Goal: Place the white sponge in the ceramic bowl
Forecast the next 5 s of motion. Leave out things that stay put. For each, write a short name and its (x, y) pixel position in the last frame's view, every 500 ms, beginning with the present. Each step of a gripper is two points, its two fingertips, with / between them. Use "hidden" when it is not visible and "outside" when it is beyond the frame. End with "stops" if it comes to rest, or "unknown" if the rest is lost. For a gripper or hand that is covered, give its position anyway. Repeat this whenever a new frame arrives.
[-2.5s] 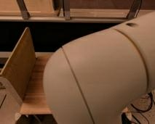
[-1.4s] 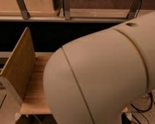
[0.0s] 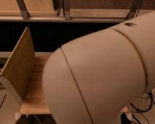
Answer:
robot's right gripper: (71, 60)/(78, 50) (62, 70)/(69, 60) (62, 73)/(69, 63) (55, 78)/(60, 67) (57, 84)/(62, 74) (57, 87)/(61, 77) (57, 96)/(61, 86) (57, 96)/(61, 86) (58, 97)/(61, 87) (59, 98)/(62, 88) (60, 98)/(62, 88)

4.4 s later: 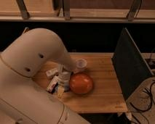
blue-grey sponge: (63, 88) (63, 88) (63, 88) (63, 88) (63, 88) (63, 88) (63, 89) (63, 90) (66, 90) (70, 88) (74, 85)
orange ceramic bowl: (81, 83) (81, 83) (81, 83) (81, 83) (81, 83) (81, 83) (82, 83) (82, 83) (82, 83) (84, 83) (85, 82)
robot's right gripper: (60, 98)/(62, 88) (59, 98)/(62, 88) (61, 97)/(63, 86) (65, 91)/(66, 80) (62, 95)/(62, 84) (63, 96)/(62, 86) (61, 97)/(60, 87) (60, 93)/(60, 91) (64, 89)/(64, 88) (68, 83)/(68, 82) (73, 83)/(73, 82)

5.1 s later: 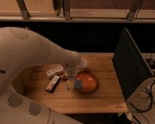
blue-grey sponge: (75, 85) (74, 85) (74, 85) (74, 85) (74, 85) (74, 85) (79, 84) (86, 83) (89, 82) (91, 77) (89, 78)
robot's right gripper: (73, 83)/(73, 82) (72, 83)/(72, 82) (72, 83)/(72, 82) (72, 83)/(72, 82) (72, 83)/(72, 82) (72, 83)/(72, 82) (77, 79)/(77, 78) (87, 79)/(87, 78) (86, 82)/(88, 74) (87, 76)/(88, 72) (86, 74)/(86, 73)

